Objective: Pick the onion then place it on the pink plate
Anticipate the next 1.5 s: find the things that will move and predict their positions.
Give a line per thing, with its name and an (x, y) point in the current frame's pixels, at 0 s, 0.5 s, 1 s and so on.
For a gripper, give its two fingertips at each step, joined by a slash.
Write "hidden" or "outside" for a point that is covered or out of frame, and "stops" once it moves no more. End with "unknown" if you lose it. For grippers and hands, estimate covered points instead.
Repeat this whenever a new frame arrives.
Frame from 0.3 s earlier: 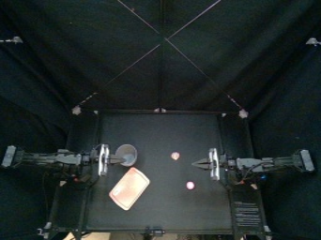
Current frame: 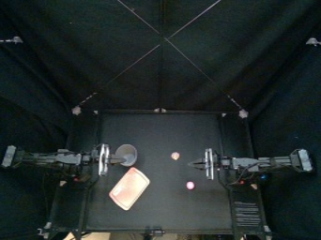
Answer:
right gripper: (188, 164)/(188, 165) (180, 151)/(179, 164) (175, 150)/(173, 161) (177, 152)/(175, 163)

